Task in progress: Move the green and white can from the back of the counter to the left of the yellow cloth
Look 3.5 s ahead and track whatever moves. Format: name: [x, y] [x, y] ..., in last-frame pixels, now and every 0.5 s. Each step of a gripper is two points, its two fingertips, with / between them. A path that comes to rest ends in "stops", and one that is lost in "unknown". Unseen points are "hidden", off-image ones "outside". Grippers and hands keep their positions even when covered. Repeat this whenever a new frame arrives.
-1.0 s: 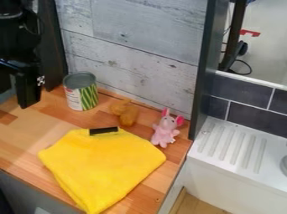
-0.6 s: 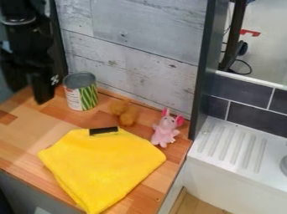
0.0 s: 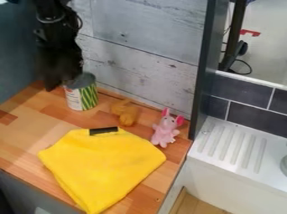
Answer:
green and white can: [81, 91] [81, 91] [81, 91] [68, 100] [56, 109] [36, 122] [16, 138] [16, 138]
black robot gripper: [69, 84]/[46, 79] [82, 75]/[56, 74] [90, 83]/[61, 78] [71, 94]/[44, 88] [52, 105]/[27, 97] [29, 120]/[5, 109] [8, 133]/[0, 120] [8, 95]/[0, 85]

